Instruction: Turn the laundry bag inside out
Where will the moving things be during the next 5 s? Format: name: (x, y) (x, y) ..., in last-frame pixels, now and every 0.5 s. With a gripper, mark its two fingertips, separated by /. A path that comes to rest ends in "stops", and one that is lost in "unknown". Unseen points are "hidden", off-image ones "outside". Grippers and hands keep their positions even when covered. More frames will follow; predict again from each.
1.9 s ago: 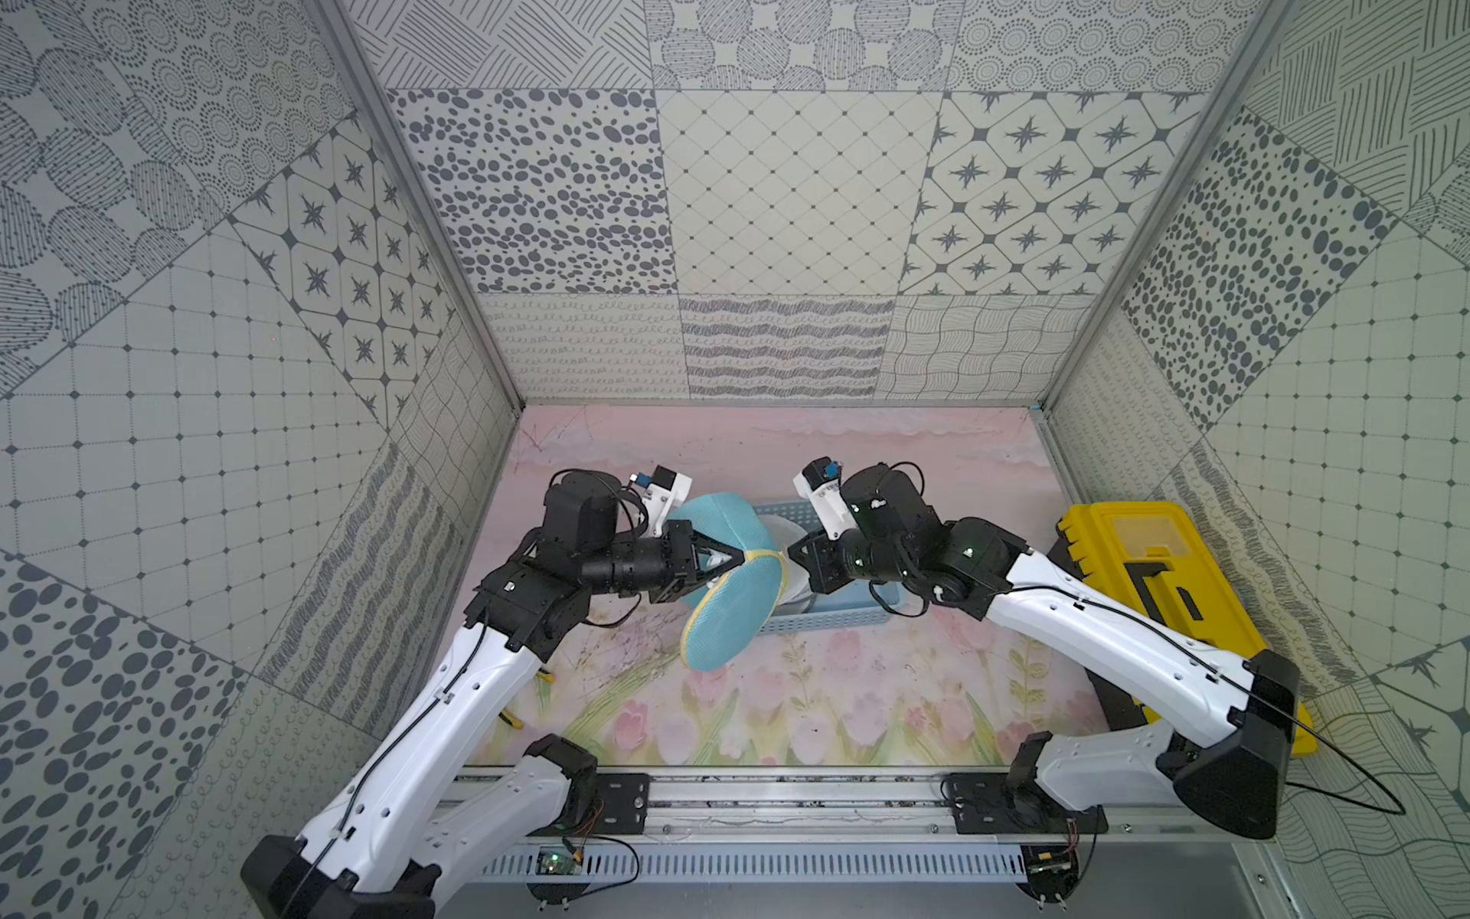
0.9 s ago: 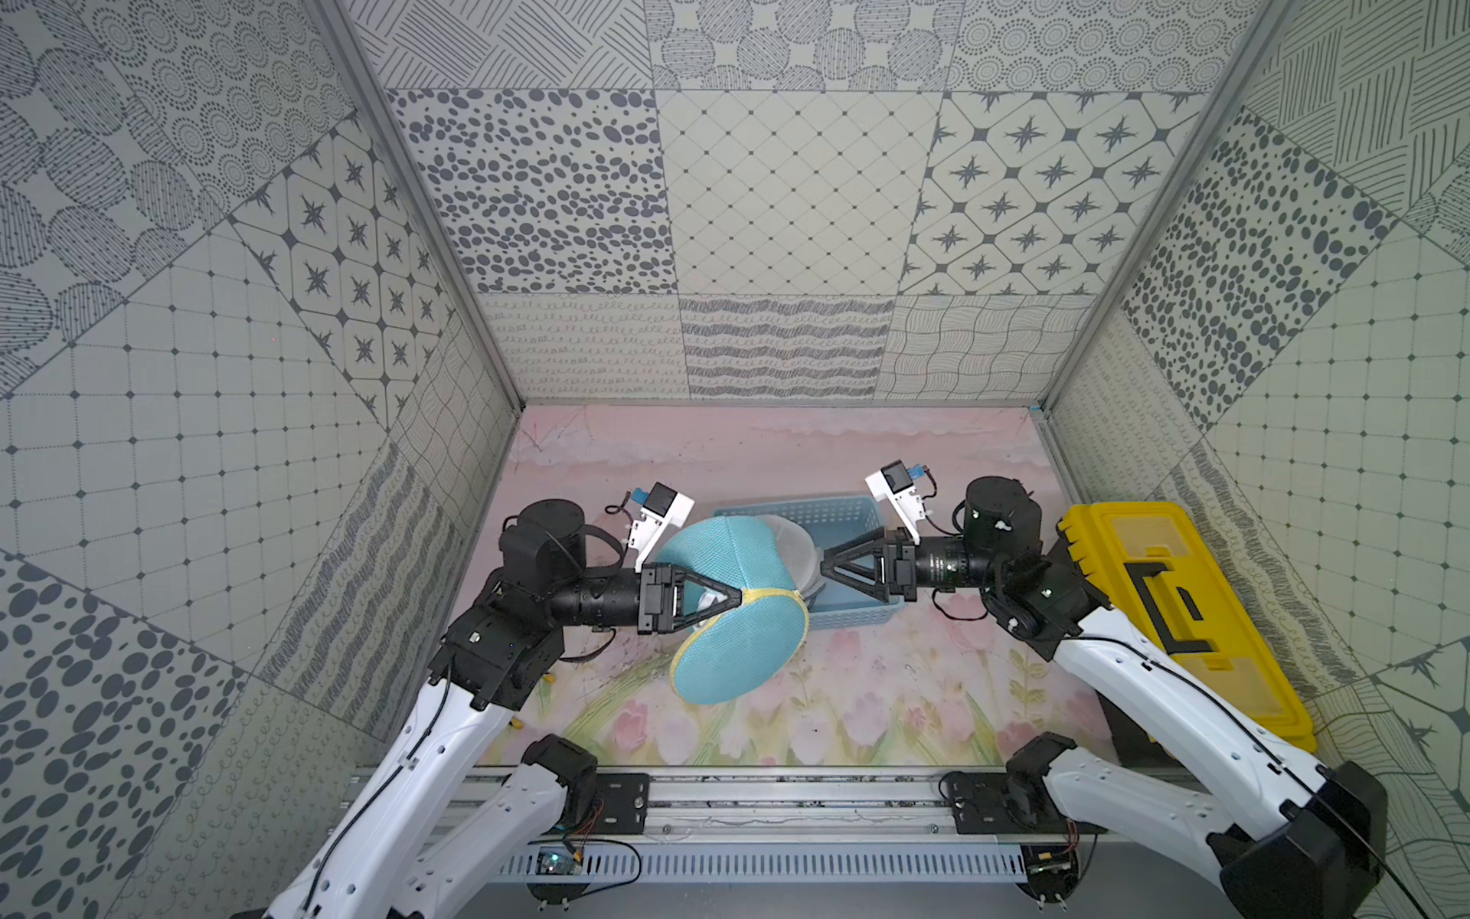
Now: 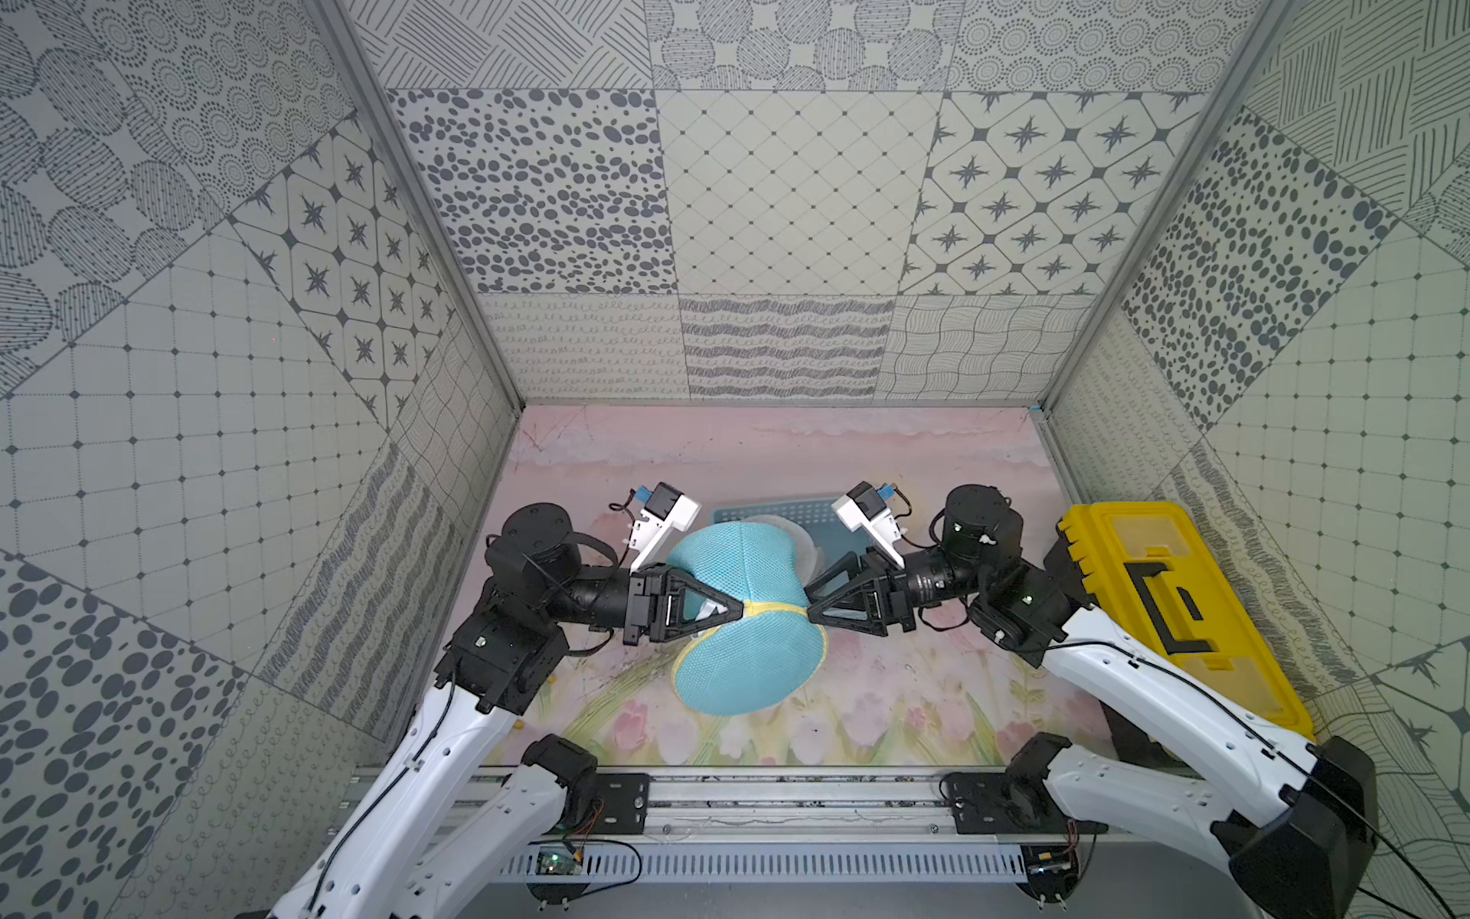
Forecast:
teal mesh laundry bag: (744, 613) (746, 620) (764, 614) (787, 603) (797, 606) (800, 619) (806, 633) (789, 624) (757, 598) (740, 584) (733, 577)
left gripper: (744, 607)/(744, 613) (744, 607)/(744, 613) (731, 598)/(731, 607) (726, 585)/(726, 595) (760, 571)/(760, 579) (787, 577)/(787, 584) (794, 596)/(794, 603) (791, 608)/(794, 615) (780, 613)/(788, 622) stops
right gripper: (806, 593)/(808, 616) (804, 604)/(804, 611) (802, 573)/(804, 580) (800, 563)/(803, 570) (799, 573)/(802, 580) (799, 571)/(801, 578) (797, 559)/(800, 566) (799, 559)/(801, 567) (803, 568)/(803, 577) (797, 577)/(800, 588) (786, 586)/(792, 600)

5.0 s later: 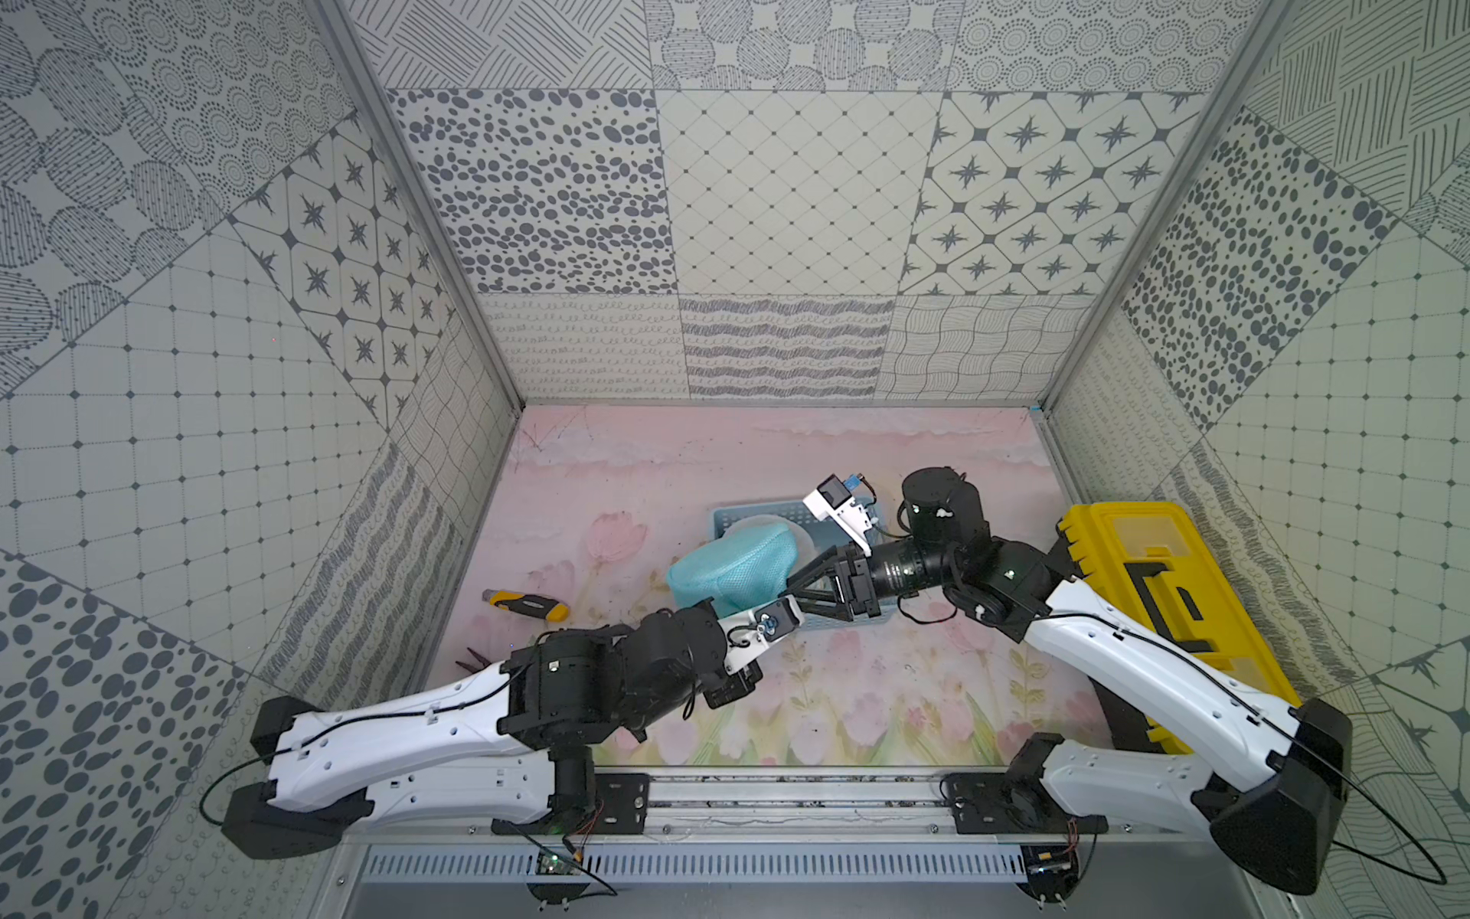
teal mesh laundry bag: (733, 577) (730, 581) (728, 581) (730, 586) (728, 588) (726, 588) (721, 586) (721, 587) (721, 586) (729, 595) (741, 624)
right gripper: (786, 586)/(792, 600) (783, 597)/(792, 616) (786, 613)/(792, 634) (787, 613)/(792, 634) (788, 613)/(790, 634) (783, 613)/(783, 634) (779, 609)/(779, 630) (782, 605)/(783, 624) (784, 601)/(786, 617) (794, 599)/(796, 608) (803, 603)/(806, 610)

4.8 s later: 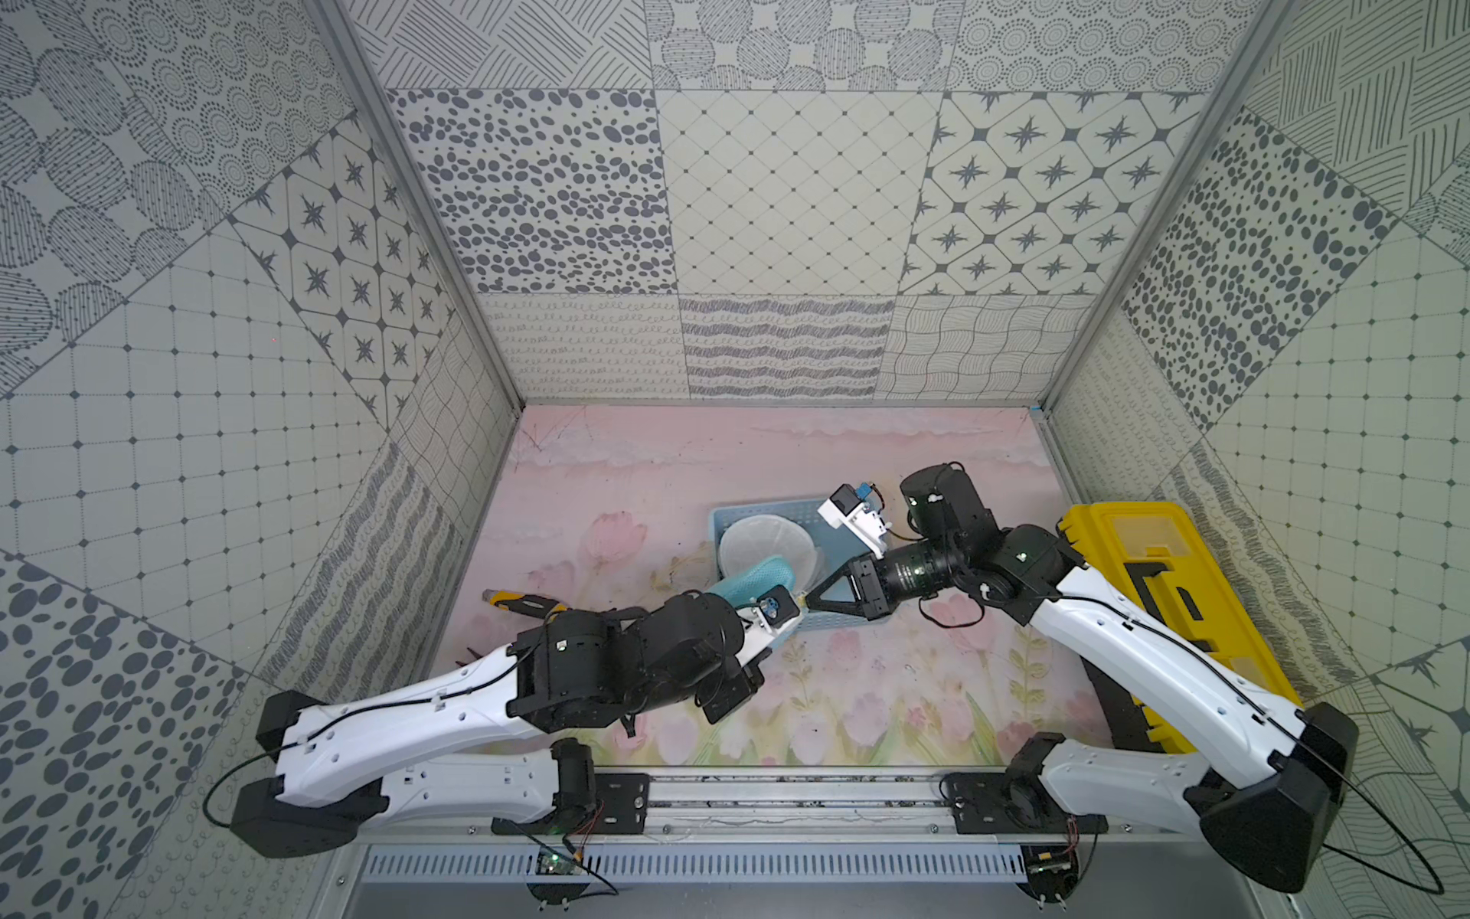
teal mesh laundry bag: (740, 611) (744, 643) (749, 675) (755, 680) (761, 682) (767, 682) (776, 690) (784, 699) (774, 693) stops
left gripper: (779, 609)/(788, 618) (781, 630)/(789, 639) (783, 650)/(790, 659) (785, 647)/(792, 654) (780, 648)/(787, 657) (771, 654)/(776, 664) (795, 653)/(799, 662) (830, 648)/(834, 658) (821, 651)/(826, 661) (813, 654)/(817, 663) (797, 667)/(799, 675)
right gripper: (806, 597)/(808, 604) (799, 612)/(802, 619) (792, 627)/(795, 634) (789, 632)/(791, 639) (800, 631)/(803, 638) (822, 632)/(825, 639) (831, 633)/(834, 641) (831, 633)/(834, 642) (830, 636)/(833, 644) (829, 640)/(832, 647) (847, 646)/(849, 653)

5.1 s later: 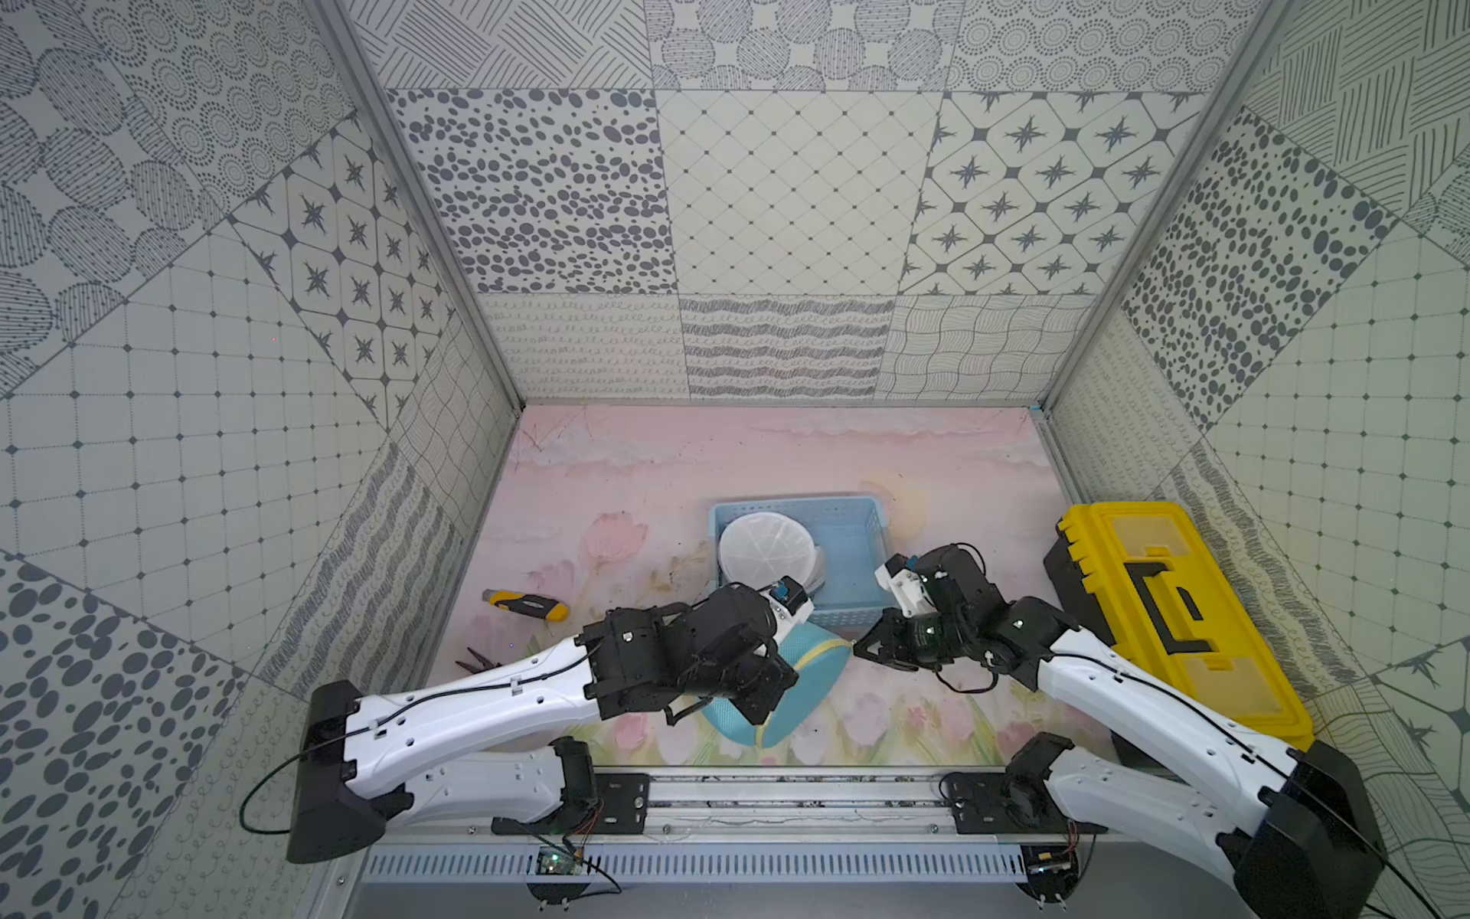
left gripper: (792, 671)/(795, 678) (783, 662)/(783, 671) (816, 669)/(818, 678) (844, 670)/(846, 679) (848, 669)/(850, 678) (822, 659)/(824, 669) (799, 653)/(799, 661) (774, 652)/(774, 659) (792, 649)/(790, 658) (823, 659)/(819, 668) (819, 660)/(814, 669)
right gripper: (852, 648)/(855, 655) (855, 655)/(857, 662) (850, 653)/(852, 662) (851, 654)/(853, 663) (852, 655)/(855, 664) (850, 658)/(853, 666) (846, 669)/(849, 675) (838, 667)/(840, 674) stops

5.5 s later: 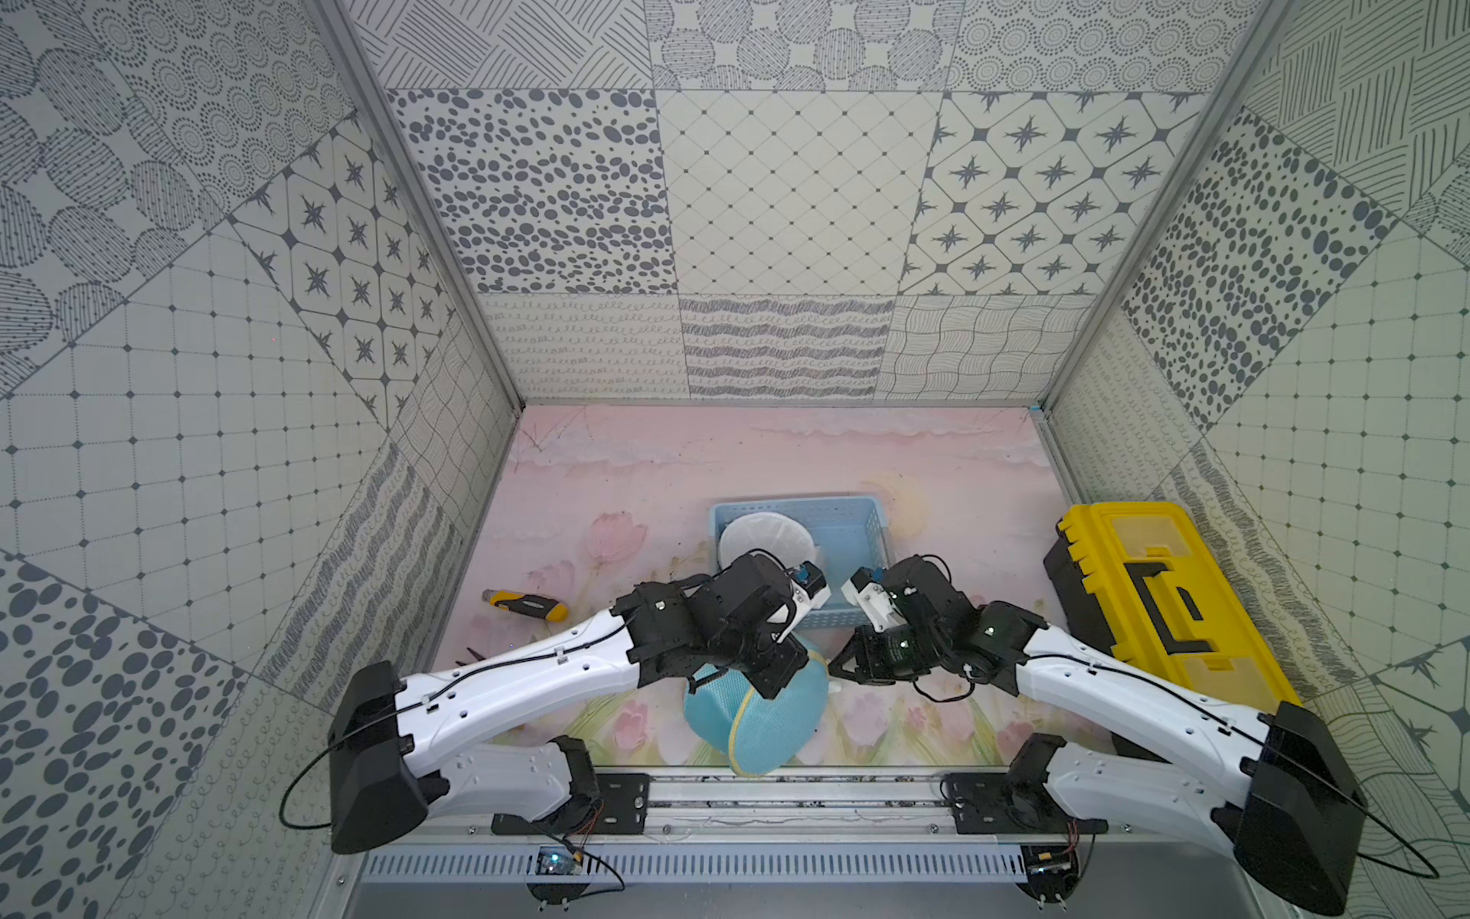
teal mesh laundry bag: (758, 701) (753, 682) (769, 698) (771, 718) (728, 660) (674, 584) (648, 532) stops
white mesh laundry bag: (769, 561) (769, 561) (769, 561) (769, 561) (769, 561) (769, 561) (769, 561) (769, 561) (769, 561) (769, 554) (767, 508)
left gripper: (806, 657)/(802, 666) (788, 639)/(786, 646) (799, 652)/(799, 659) (797, 656)/(795, 663) (760, 626)/(752, 652) (713, 588)/(698, 638) (688, 566)/(671, 630) (699, 574)/(685, 631) (712, 588)/(698, 639) (724, 590)/(710, 639) (749, 531)/(735, 574)
right gripper: (827, 666)/(829, 673) (827, 675)/(829, 682) (827, 643)/(829, 657) (806, 680)/(810, 692) (746, 628)/(752, 639) (678, 554)/(684, 564) (657, 496)/(664, 507) (733, 499)/(737, 516) (797, 533)/(797, 556) (804, 533)/(804, 542) (808, 489)/(811, 496)

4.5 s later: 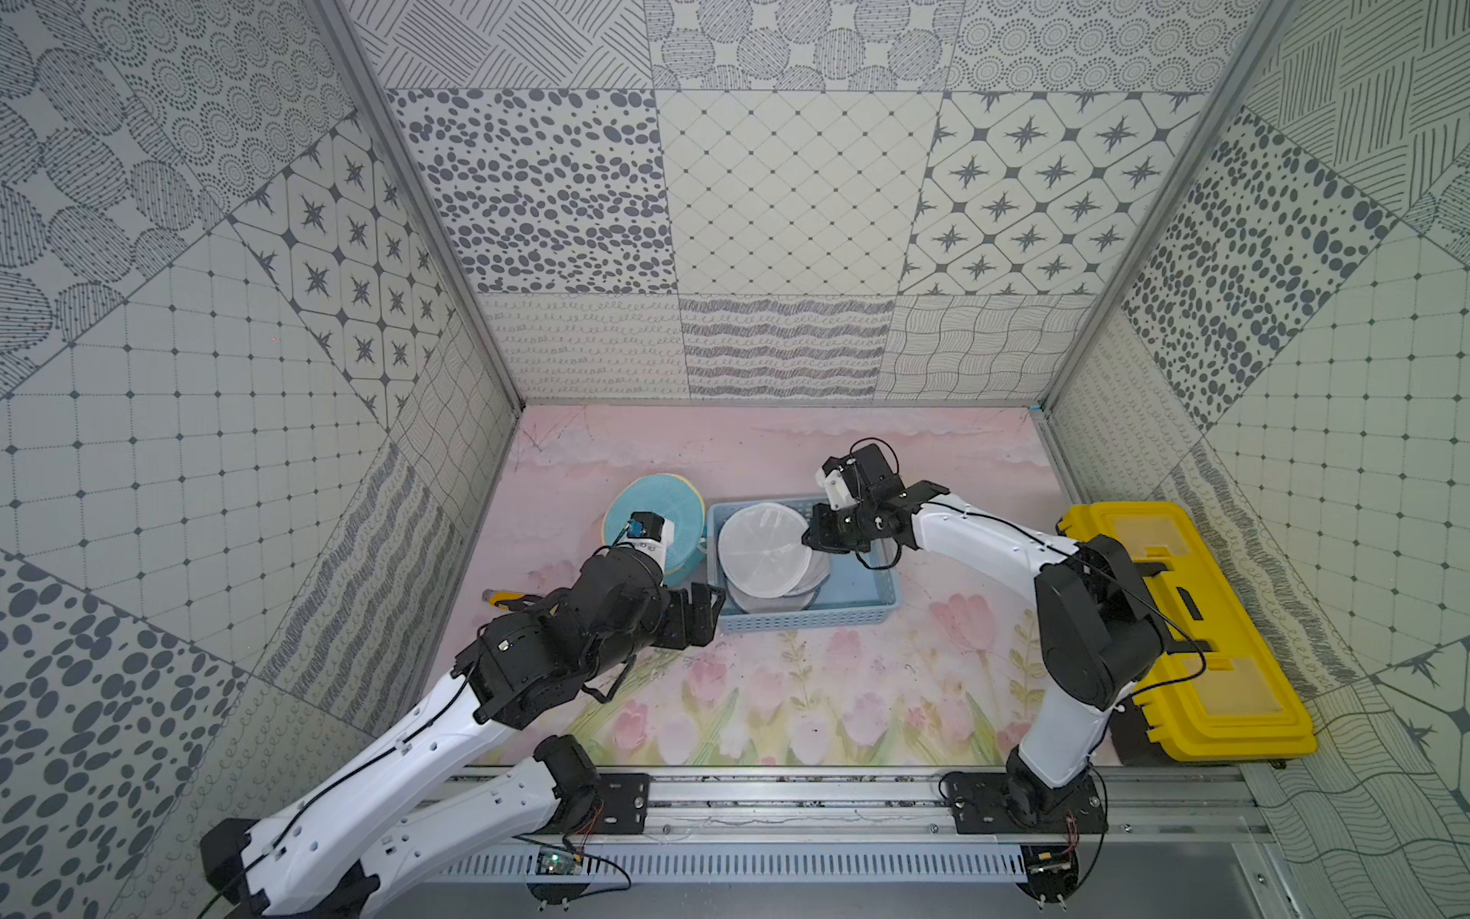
white mesh laundry bag: (769, 554) (767, 508) (762, 508) (758, 508) (758, 512) (760, 510) (773, 508) stops
left gripper: (724, 590)/(710, 639) (749, 531)/(735, 574) (740, 504)/(732, 528) (733, 483)/(731, 492) (735, 483)/(733, 493) (737, 482)/(729, 505) (747, 524)/(735, 551) (747, 537)/(738, 558) (733, 545)/(725, 566) (717, 569)/(712, 583) (769, 565)/(765, 575)
right gripper: (804, 533)/(804, 542) (808, 489)/(811, 496) (812, 492)/(802, 512) (798, 508)/(785, 537) (731, 565)/(748, 586) (769, 528)/(779, 539) (808, 456)/(811, 463) stops

